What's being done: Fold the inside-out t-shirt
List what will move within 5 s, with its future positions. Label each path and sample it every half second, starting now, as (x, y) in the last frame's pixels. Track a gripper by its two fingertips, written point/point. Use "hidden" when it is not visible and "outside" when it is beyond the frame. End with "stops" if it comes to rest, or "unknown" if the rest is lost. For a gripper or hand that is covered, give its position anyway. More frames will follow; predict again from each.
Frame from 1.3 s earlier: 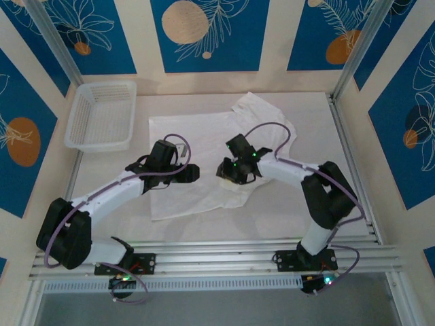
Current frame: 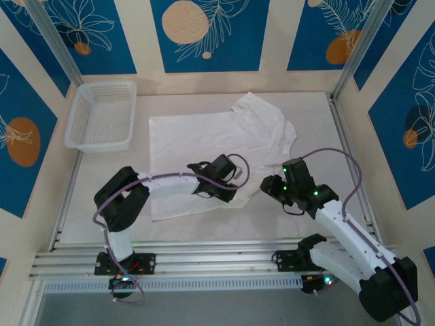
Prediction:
white t-shirt: (217, 157) (217, 157) (217, 157) (217, 157) (217, 157) (217, 157) (217, 157) (217, 157) (218, 147) (219, 131) (220, 115)
robot's left gripper: (231, 194)/(231, 194) (216, 170)/(225, 173) (199, 172)/(209, 174) (199, 172)/(210, 174) (199, 173)/(210, 176) (197, 175)/(208, 176) (146, 212)/(157, 207) (150, 220)/(159, 214) (152, 217)/(160, 211) (149, 173)/(149, 173) (85, 76)/(85, 76)
robot's right gripper: (264, 185)/(272, 190) (240, 203)/(248, 207) (225, 203)/(231, 209) (224, 196)/(228, 201) (225, 196)/(228, 200) (227, 196)/(228, 197) (254, 177)/(255, 177) (252, 182)/(252, 182) (253, 183)/(253, 183) (267, 148)/(268, 148) (344, 62)/(345, 63)

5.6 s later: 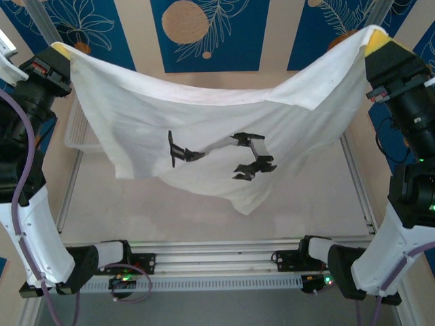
white t-shirt: (220, 128) (230, 105) (231, 51) (221, 124) (224, 141) (226, 156) (225, 159) (225, 160) (226, 168) (226, 172) (226, 172)
robot's left gripper: (62, 46)/(62, 46) (99, 35)/(99, 35) (99, 38)/(99, 38) (156, 160)/(156, 160) (152, 172)/(152, 172) (137, 188)/(143, 184) (159, 153)/(159, 153) (161, 160)/(161, 160) (160, 169)/(161, 168) (150, 162)/(157, 158) (147, 180)/(156, 175)
robot's right gripper: (374, 31)/(375, 32) outside outside (282, 155)/(282, 155) (288, 164)/(288, 164) (298, 199)/(299, 205) (291, 150)/(292, 152) (290, 166)/(290, 166) (291, 192)/(291, 192) (315, 183)/(317, 191) (307, 186)/(310, 193)

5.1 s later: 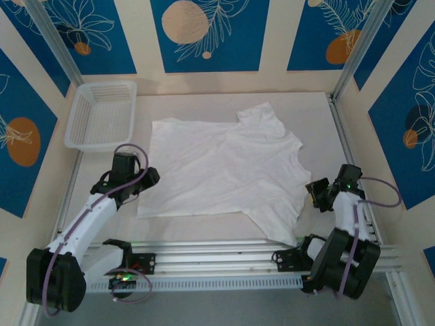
white t-shirt: (226, 172) (226, 172) (226, 172) (226, 172) (226, 172) (226, 172) (226, 172) (227, 168) (227, 162) (227, 157) (228, 156)
robot's left gripper: (147, 180)/(155, 175) (145, 183)/(154, 178) (143, 185)/(152, 180) (143, 185)/(152, 180) (130, 201)/(140, 194) (136, 215)/(144, 208) (139, 213)/(145, 207) (141, 213)/(141, 213) (138, 202)/(138, 202) (139, 169)/(139, 169) (140, 171)/(140, 171)
robot's right gripper: (308, 189)/(311, 196) (294, 204)/(299, 212) (295, 204)/(300, 215) (293, 210)/(297, 220) (299, 207)/(299, 208) (297, 208)/(297, 208) (297, 207)/(297, 208) (300, 209)/(300, 209) (301, 204)/(301, 204) (304, 173)/(304, 173) (301, 168)/(301, 168)

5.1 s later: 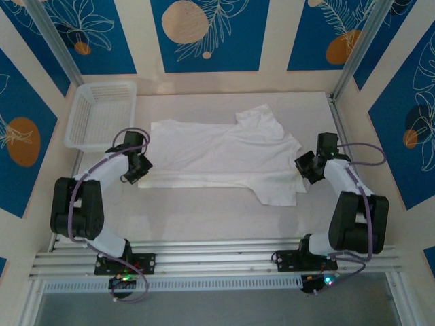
white t-shirt: (228, 156) (228, 156) (228, 156) (227, 156) (226, 153) (225, 154) (225, 155) (224, 159) (222, 177) stops
robot's left gripper: (141, 173)/(141, 173) (137, 170)/(141, 167) (153, 162)/(164, 158) (166, 172)/(178, 171) (165, 173)/(177, 172) (162, 178)/(175, 175) (159, 174)/(159, 174) (157, 190)/(157, 190) (145, 202)/(158, 194) (151, 163)/(166, 158) (147, 158)/(161, 153)
robot's right gripper: (300, 168)/(300, 169) (303, 154)/(309, 163) (295, 191)/(301, 200) (293, 200)/(295, 202) (281, 166)/(282, 167) (275, 126)/(279, 131) (290, 171)/(291, 172) (299, 189)/(299, 190) (294, 175)/(299, 181) (268, 122)/(276, 124) (266, 138)/(275, 140)

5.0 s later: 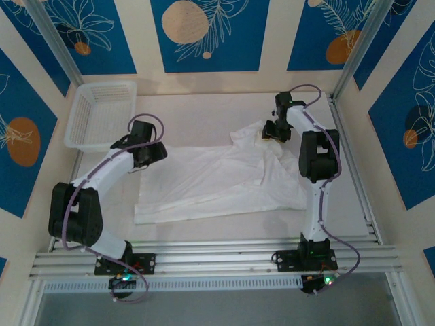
white t-shirt: (222, 177) (222, 177) (222, 177) (222, 177) (222, 177) (223, 177) (224, 177) (224, 180) (224, 187) stops
robot's left gripper: (147, 158)/(161, 153) (147, 160)/(160, 154) (143, 153)/(156, 148) (139, 149)/(151, 144) (139, 152)/(150, 149) (144, 149)/(144, 149) (139, 149)/(139, 149) (137, 160)/(137, 160) (134, 168)/(134, 168) (138, 195)/(139, 194) (141, 172)/(150, 168)
robot's right gripper: (266, 138)/(275, 140) (268, 139)/(276, 141) (272, 136)/(273, 136) (274, 128)/(275, 129) (272, 128)/(272, 128) (275, 128)/(275, 128) (281, 130)/(281, 130) (288, 143)/(289, 143) (297, 145)/(297, 146) (293, 172)/(296, 175) (289, 135)/(296, 142)

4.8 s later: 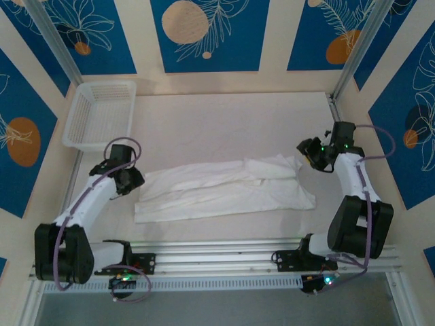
white t-shirt: (224, 189) (224, 189) (224, 189) (224, 189) (224, 190) (224, 190) (224, 190) (224, 190) (224, 182) (224, 174) (207, 177)
robot's left gripper: (130, 186)/(138, 181) (160, 174)/(170, 172) (161, 175)/(171, 172) (160, 174)/(170, 172) (160, 174)/(171, 172) (162, 174)/(172, 171) (162, 176)/(171, 174) (165, 180)/(174, 178) (170, 185)/(170, 185) (186, 149)/(186, 149) (205, 115)/(205, 115)
robot's right gripper: (298, 149)/(304, 157) (273, 145)/(282, 150) (275, 152)/(285, 156) (277, 151)/(277, 151) (280, 170)/(281, 171) (279, 158)/(287, 165) (253, 154)/(254, 155) (250, 184)/(251, 184) (275, 168)/(275, 169) (276, 178)/(276, 178) (229, 202)/(230, 202)

